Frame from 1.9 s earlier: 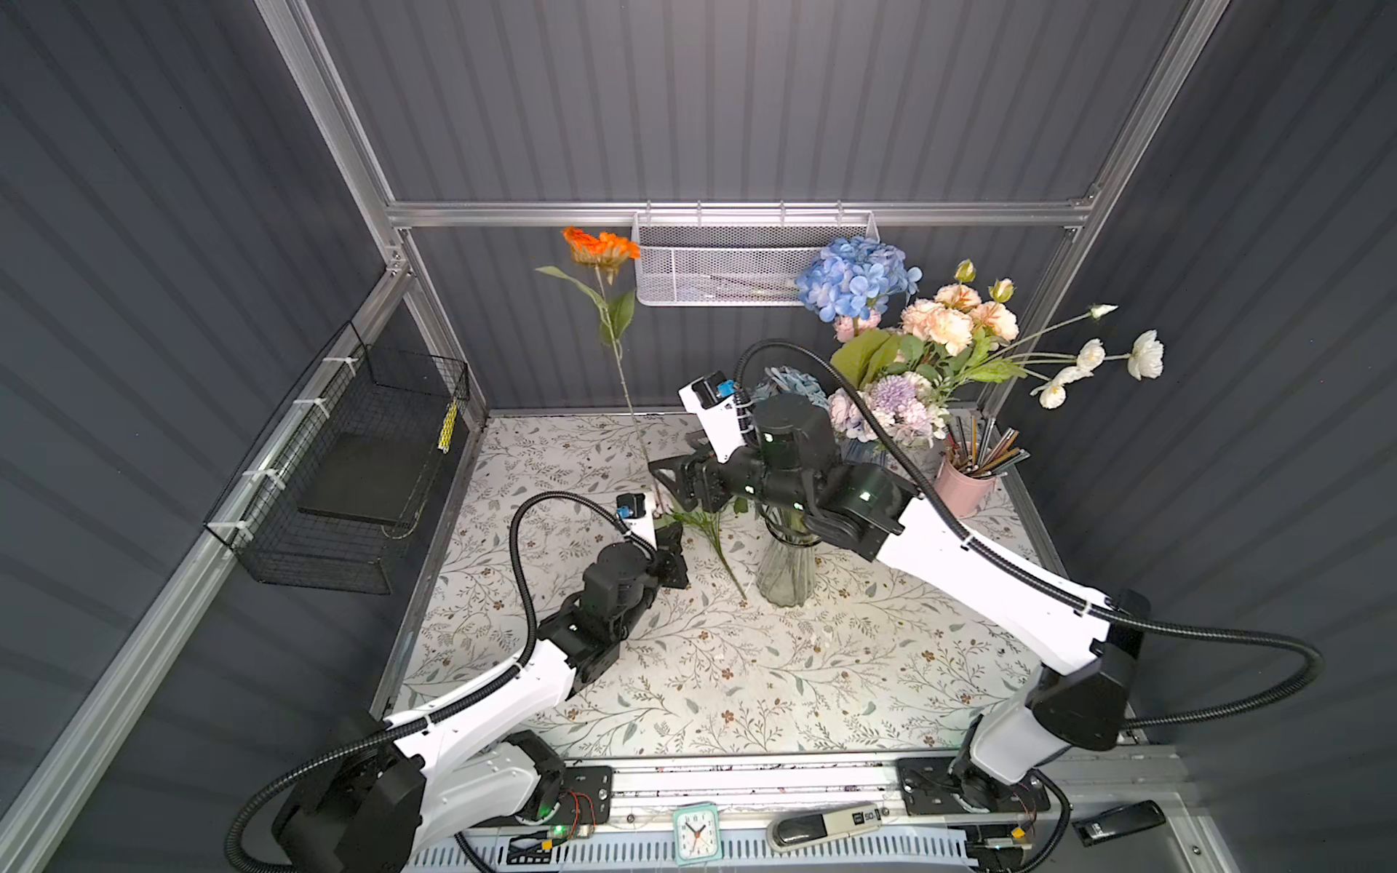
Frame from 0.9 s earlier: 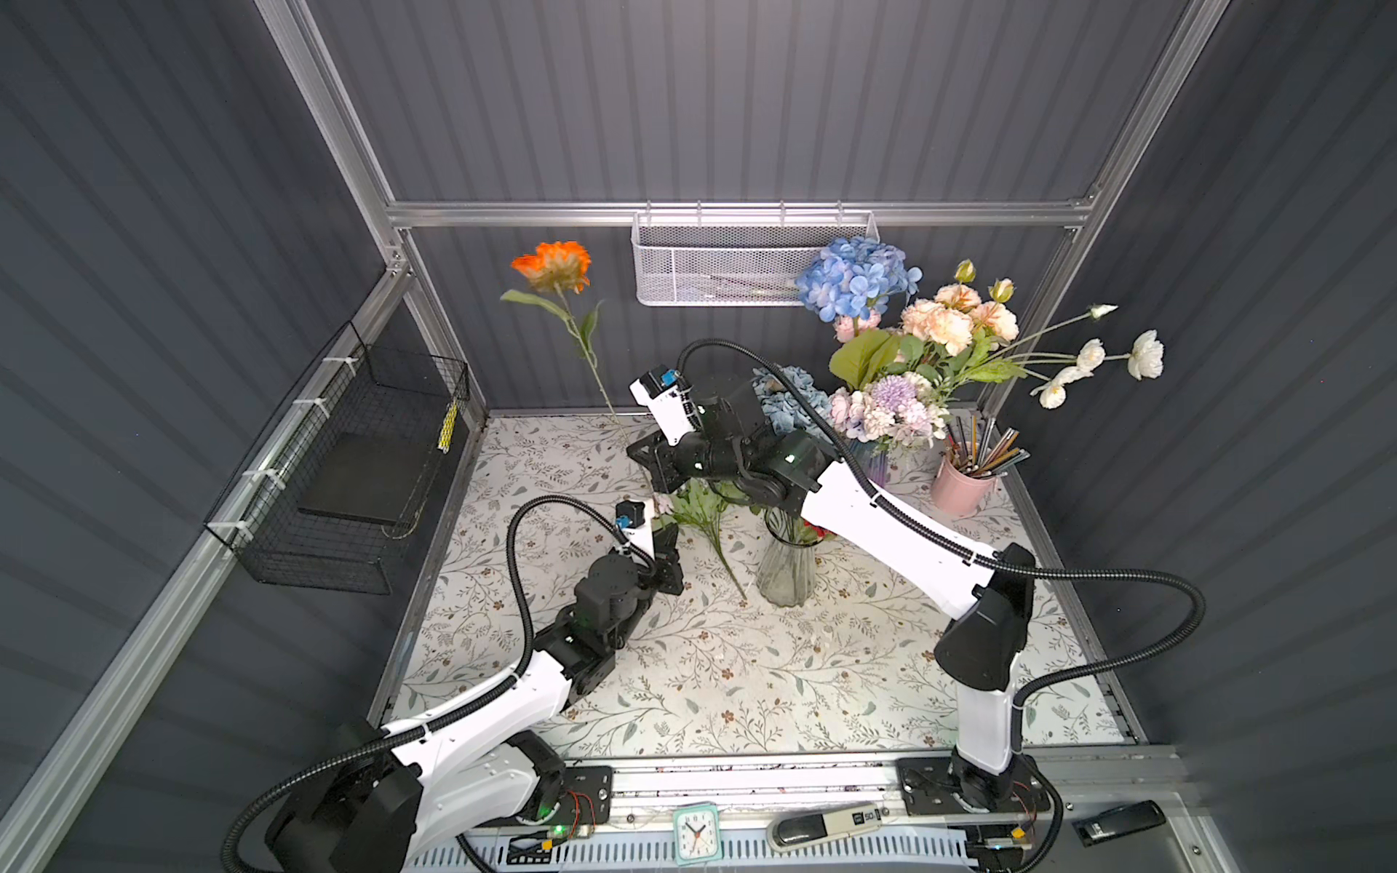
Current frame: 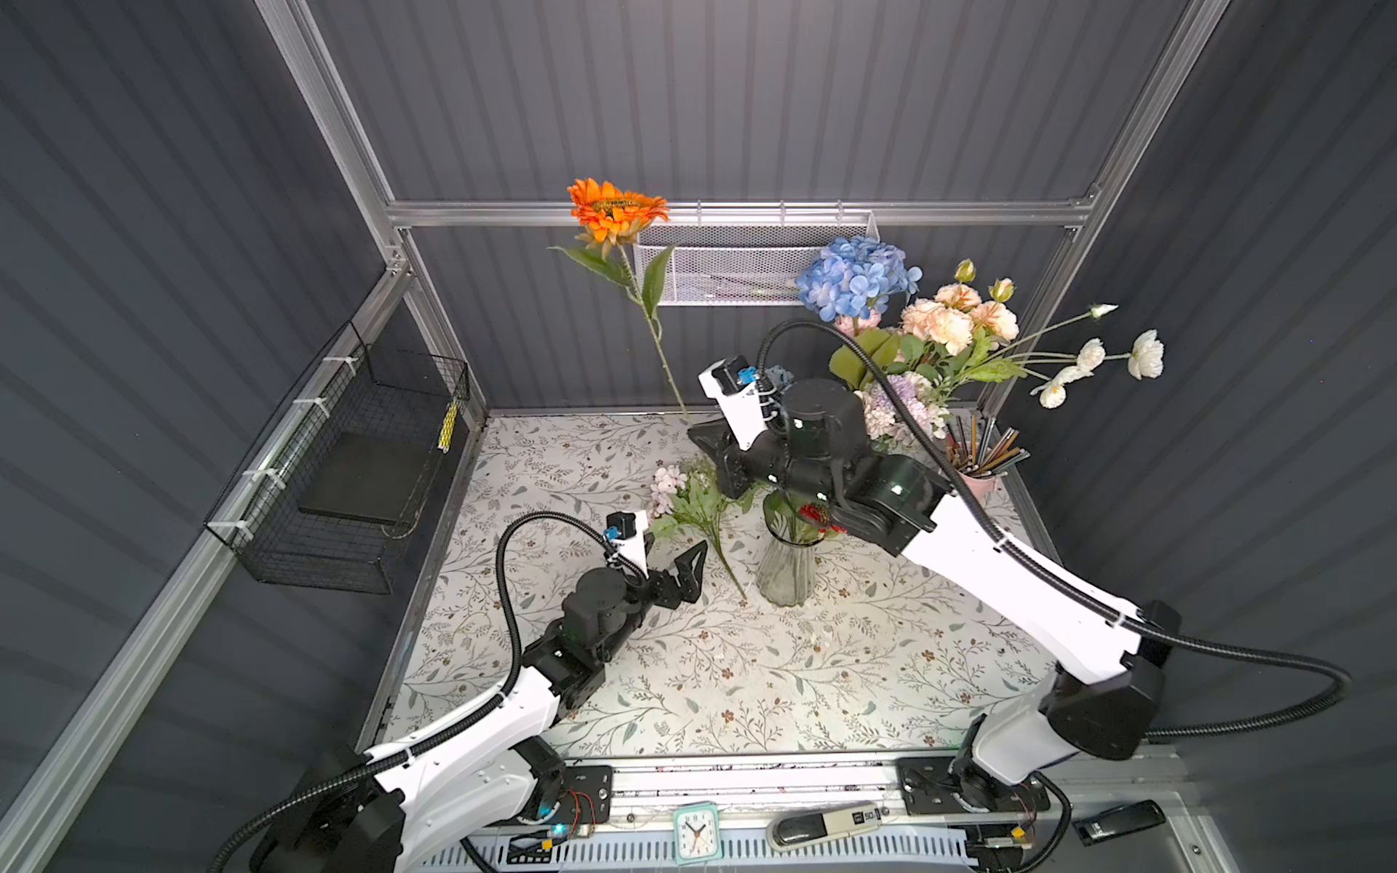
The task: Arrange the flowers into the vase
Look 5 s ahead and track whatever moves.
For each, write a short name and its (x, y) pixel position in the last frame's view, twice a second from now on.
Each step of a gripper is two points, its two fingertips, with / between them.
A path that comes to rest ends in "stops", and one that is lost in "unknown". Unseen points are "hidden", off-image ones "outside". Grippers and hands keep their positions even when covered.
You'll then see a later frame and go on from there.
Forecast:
orange sunflower: (640, 295) (696, 332) (709, 354) (721, 382) (726, 410) (730, 420) (728, 424) (728, 438) (724, 449) stops
robot's left gripper: (653, 536)/(704, 544) (689, 505)/(738, 516) (702, 469)/(747, 480) (705, 473)/(749, 482) (711, 473)/(745, 487) (743, 450)/(756, 460) (753, 449)/(754, 450) (760, 479)/(762, 480) (735, 476)/(778, 498) (658, 515)/(712, 520) (665, 565)/(709, 561)
robot's right gripper: (689, 434)/(691, 433) (756, 472)/(758, 470) (779, 449)/(781, 447) (769, 492)/(771, 491) (780, 510)/(782, 508) (781, 522)/(782, 520) (780, 521)/(782, 519) (781, 530)/(812, 502) (789, 514)/(845, 472) (813, 481)/(878, 452) (836, 467)/(905, 451)

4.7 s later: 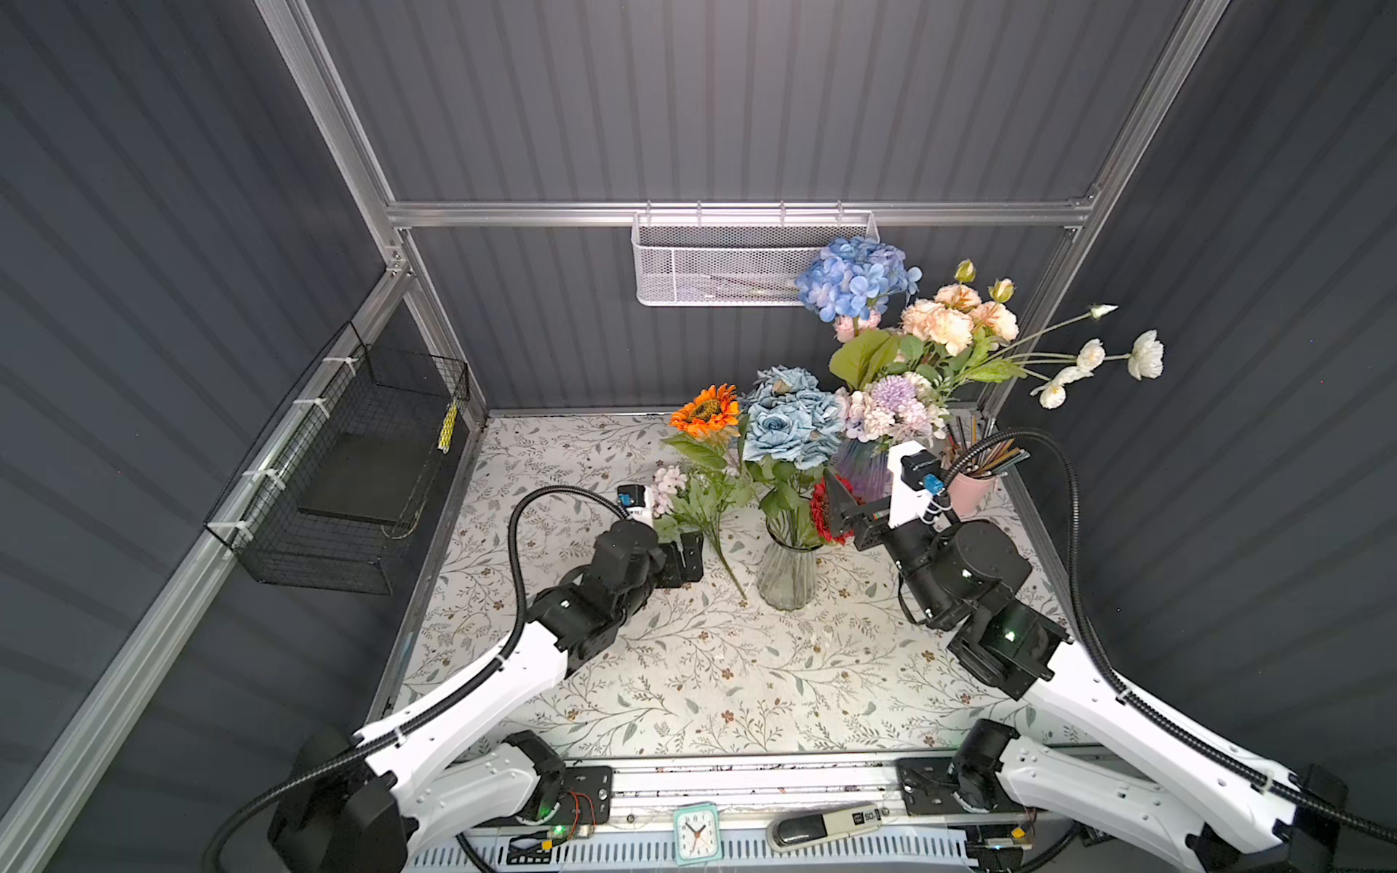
white and lilac bouquet: (701, 509) (701, 509) (701, 509) (694, 515) (673, 474) (643, 401) (662, 359) (778, 394) (812, 409) stops
robot's left gripper: (647, 539)/(702, 537) (684, 567)/(724, 564) (711, 552)/(736, 552) (707, 560)/(710, 559) (651, 540)/(653, 539) (632, 462)/(636, 461) (678, 428)/(681, 430) (769, 464)/(771, 468) (790, 483)/(792, 486) (793, 484)/(794, 487) (791, 479)/(803, 508)
robot's right gripper: (826, 470)/(893, 448) (844, 469)/(913, 455) (861, 473)/(930, 462) (856, 474)/(924, 461) (847, 471)/(914, 452) (800, 471)/(849, 438) (773, 492)/(814, 449) (782, 488)/(812, 446) (793, 471)/(810, 441) (773, 481)/(782, 461) (779, 472)/(780, 469)

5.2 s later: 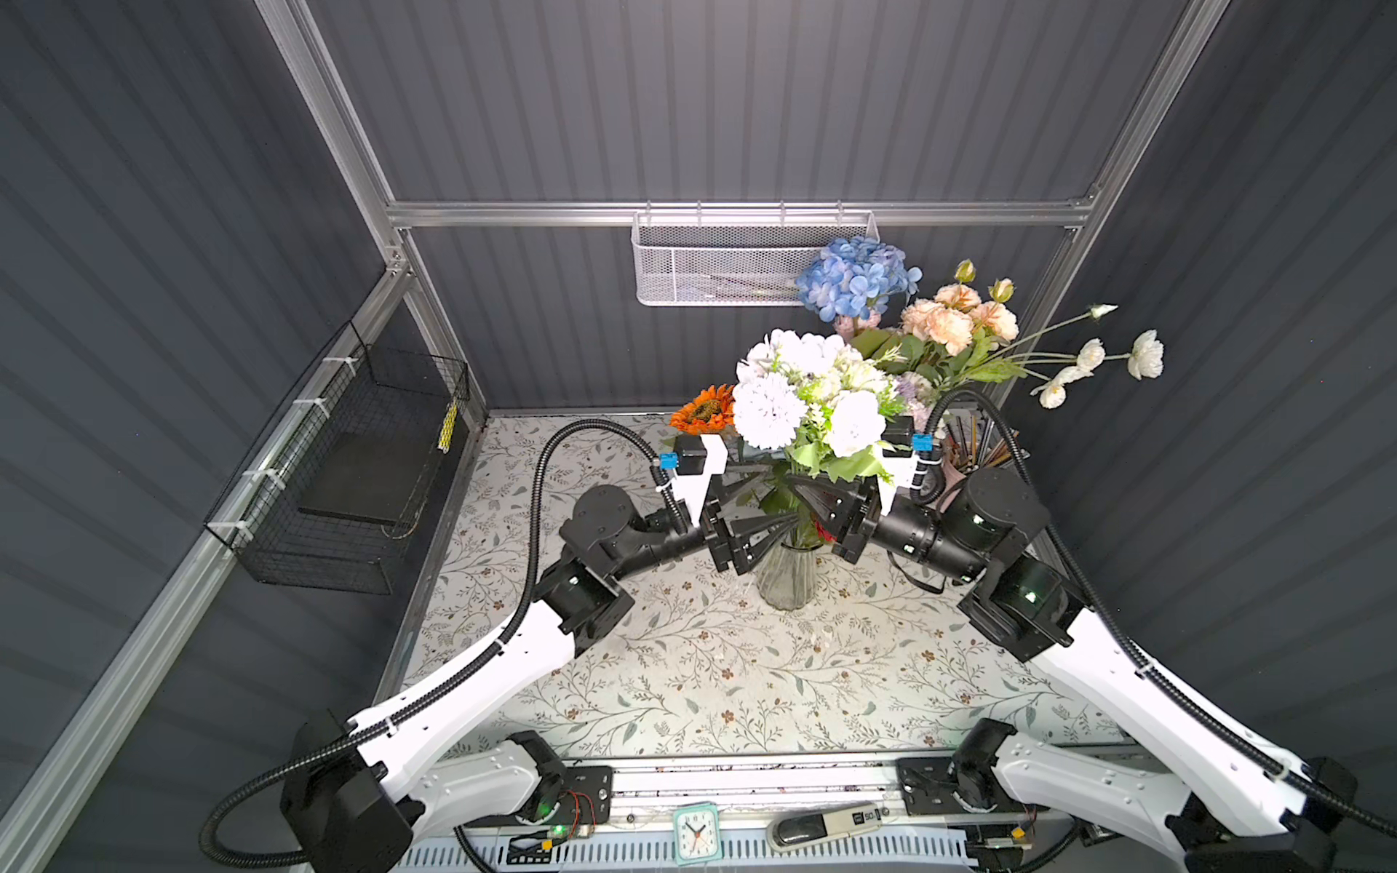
white and lilac bouquet: (816, 417) (803, 436) (775, 459) (768, 483) (773, 501) (768, 522) (760, 530) (765, 522) (769, 529) stops
robot's left gripper: (772, 469)/(798, 516) (723, 486)/(750, 500) (731, 473)/(752, 481) (736, 470)/(755, 478) stops
robot's right gripper: (787, 478)/(788, 476) (796, 490)/(798, 487) (781, 477)/(783, 474) (776, 510)/(778, 507) (786, 527)/(788, 525) (784, 546)/(803, 526) (785, 548)/(805, 528) (794, 533)/(796, 532) (793, 547)/(810, 531) (792, 560)/(819, 533) (791, 536)/(799, 528)

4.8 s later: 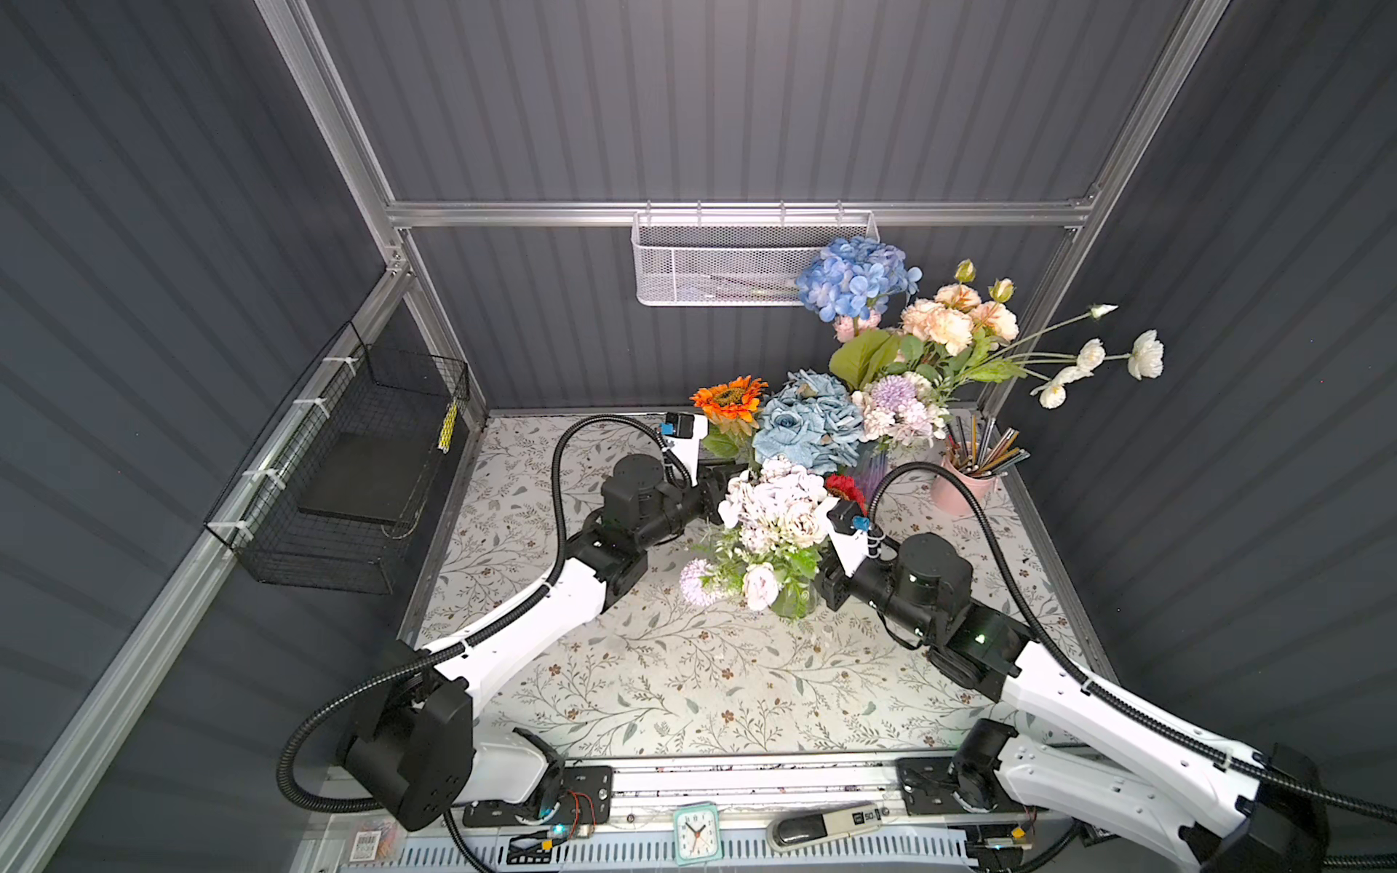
orange sunflower: (740, 441) (743, 439) (738, 440) (731, 439) (729, 439) (729, 439) (727, 430) (676, 402) (635, 373) (645, 362) (646, 362)
white and lilac bouquet: (760, 539) (767, 538) (774, 538) (777, 539) (779, 539) (779, 537) (773, 524) (725, 483) (685, 443) (678, 438) (674, 436)
dusty blue rose bunch: (808, 443) (811, 441) (811, 442) (808, 443) (808, 443) (808, 443) (808, 430) (749, 395) (703, 360) stops
red flower: (836, 504) (838, 501) (840, 501) (842, 507) (841, 509) (838, 506) (834, 493) (779, 451) (733, 410) stops
clear glass vase: (794, 572) (794, 570) (794, 570) (794, 570) (794, 570) (794, 570) (792, 559) (748, 517) (709, 478) stops
robot's left gripper: (737, 463)/(757, 468) (734, 464)/(758, 471) (724, 459)/(759, 469) (715, 458)/(759, 467) (693, 465)/(742, 474) (651, 499)/(704, 501) (631, 511)/(686, 508) (592, 526)/(649, 516) (575, 531)/(632, 519) (567, 532)/(624, 518) (530, 544)/(584, 522)
robot's right gripper: (787, 543)/(803, 526) (798, 533)/(801, 531) (801, 547)/(815, 536) (821, 585)/(858, 559) (793, 594)/(837, 564) (772, 560)/(818, 533) (769, 528)/(803, 512) (714, 499)/(745, 480) (684, 452)/(712, 436) (693, 470)/(735, 443) (784, 508)/(836, 489)

